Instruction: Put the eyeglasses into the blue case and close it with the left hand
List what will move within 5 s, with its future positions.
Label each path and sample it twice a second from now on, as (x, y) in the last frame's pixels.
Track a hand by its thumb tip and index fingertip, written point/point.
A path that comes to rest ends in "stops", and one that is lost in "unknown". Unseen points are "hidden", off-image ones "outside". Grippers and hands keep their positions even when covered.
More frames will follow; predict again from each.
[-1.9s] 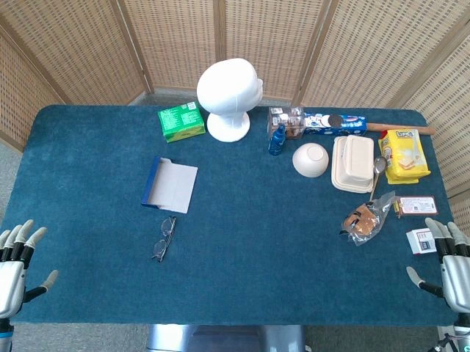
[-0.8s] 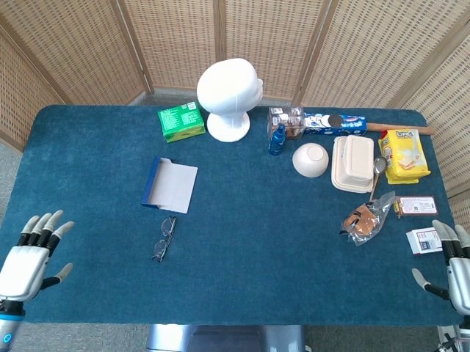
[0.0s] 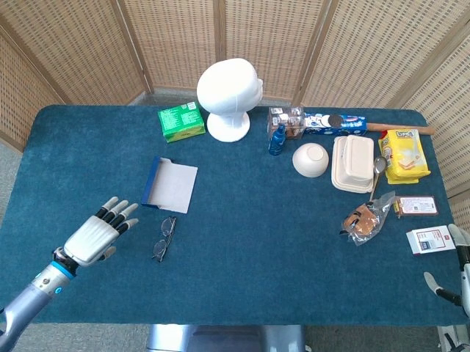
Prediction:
blue glasses case: (170, 185) (170, 185) (170, 185) (170, 185) (170, 185) (170, 185) (171, 185) (176, 188) (189, 198) (196, 208) (200, 216)
left robot hand: (115, 249)/(137, 220) (149, 232)/(165, 220) (162, 232)/(178, 218) (137, 216)/(146, 177) (143, 203)/(143, 166) (153, 191)/(150, 159) (162, 186)/(159, 157) (179, 184)/(176, 154) (195, 192)/(196, 160) (211, 200)/(214, 168) (222, 213)/(227, 180)
right robot hand: (425, 273)/(449, 225) (435, 276)/(463, 229) (442, 278)/(469, 231) (441, 276)/(469, 230) (443, 277)/(469, 231) (450, 281)/(469, 235) (452, 282)/(469, 236) (460, 287)/(469, 241) (465, 290)/(469, 244) (469, 294)/(469, 248) outside

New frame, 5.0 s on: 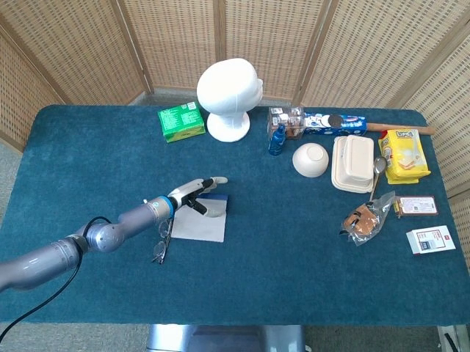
left robot hand: (222, 213)/(227, 180) (221, 234)/(232, 198) (203, 231)/(215, 198) (175, 237)/(190, 213) (156, 248)/(175, 230) (156, 245)/(174, 230) (161, 243)/(181, 230) (164, 242)/(185, 231) stops
right robot hand: outside outside (466, 292)/(469, 246) (449, 285)/(469, 238) (443, 283)/(469, 236) (447, 285)/(469, 238) (455, 288)/(469, 241) (461, 290)/(469, 244) (464, 291)/(469, 245) (465, 292)/(469, 246) (468, 294)/(469, 248)

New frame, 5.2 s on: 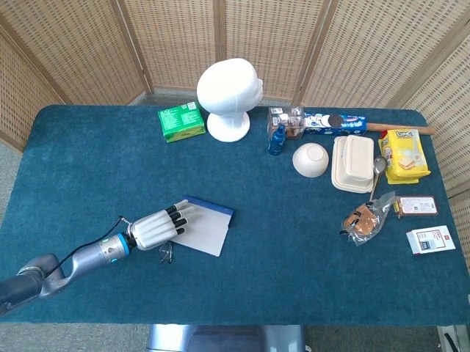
thin-framed eyeglasses: (166, 241) (166, 241) (167, 239) (168, 237) (168, 237) (169, 238) (173, 238) (168, 246) (176, 242) (192, 236) (202, 233)
left robot hand: (167, 242)/(185, 232) (165, 244)/(181, 235) (166, 242)/(180, 232) (166, 240)/(181, 230) (167, 240)/(181, 231) (167, 240)/(179, 231) (172, 238)/(184, 226) (164, 247)/(176, 236) (171, 242)/(182, 229) (188, 238)/(199, 224) (199, 235)/(210, 219)

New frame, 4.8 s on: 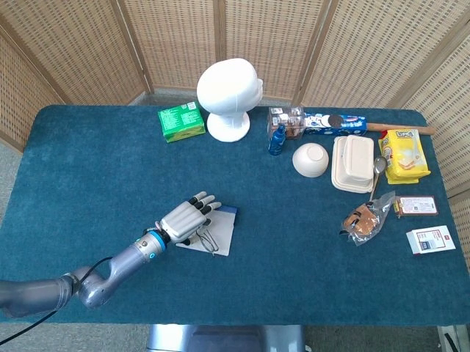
thin-framed eyeglasses: (201, 235) (203, 232) (206, 228) (206, 228) (206, 226) (206, 224) (206, 223) stops
left robot hand: (199, 237)/(209, 221) (200, 232)/(212, 216) (201, 232)/(217, 213) (202, 235)/(227, 206) (212, 242)/(238, 214) (219, 245)/(245, 218) (220, 241)/(245, 214) (219, 233)/(243, 204) (219, 228)/(242, 195) (208, 230)/(230, 197) (204, 230)/(226, 198)

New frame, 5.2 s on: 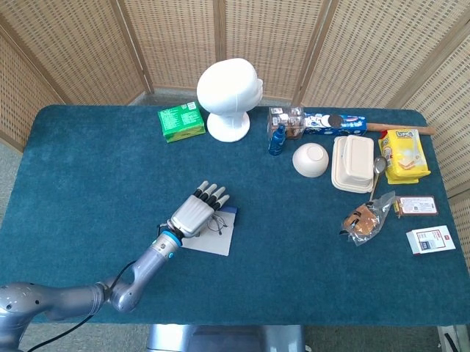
blue glasses case: (207, 227) (207, 226) (207, 226) (207, 226) (207, 226) (207, 226) (204, 235) (201, 244) (200, 246) (198, 251) (196, 260)
thin-framed eyeglasses: (206, 220) (208, 218) (209, 216) (209, 216) (209, 216) (209, 216) (205, 223) (202, 231) (200, 234) (199, 239) (197, 247)
left robot hand: (206, 228)/(228, 197) (209, 224)/(231, 192) (210, 219)/(231, 186) (209, 219)/(230, 184) (206, 230)/(222, 191) (208, 239)/(222, 202) (204, 249)/(220, 211) (200, 256)/(216, 217) (198, 255)/(211, 216) (200, 268)/(217, 229) (195, 278)/(213, 238)

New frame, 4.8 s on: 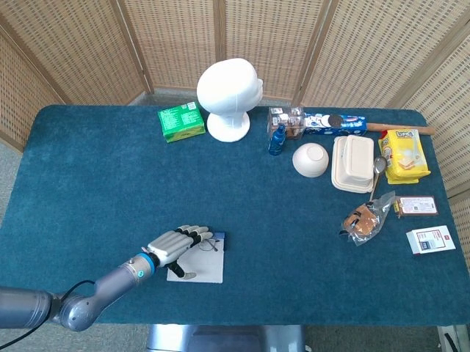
blue glasses case: (196, 257) (195, 264) (194, 273) (193, 282) (191, 290) (188, 298) (187, 302) (186, 305) stops
thin-framed eyeglasses: (198, 244) (197, 252) (196, 260) (194, 269) (193, 277) (190, 284) (188, 288) (187, 291) stops
left robot hand: (196, 275)/(213, 235) (194, 283)/(212, 242) (193, 292)/(211, 251) (190, 302)/(210, 260) (187, 312)/(208, 269) (184, 320)/(205, 276) (182, 324)/(204, 280) (180, 327)/(202, 283) (177, 324)/(198, 280) (175, 301)/(192, 257) (152, 310)/(169, 268)

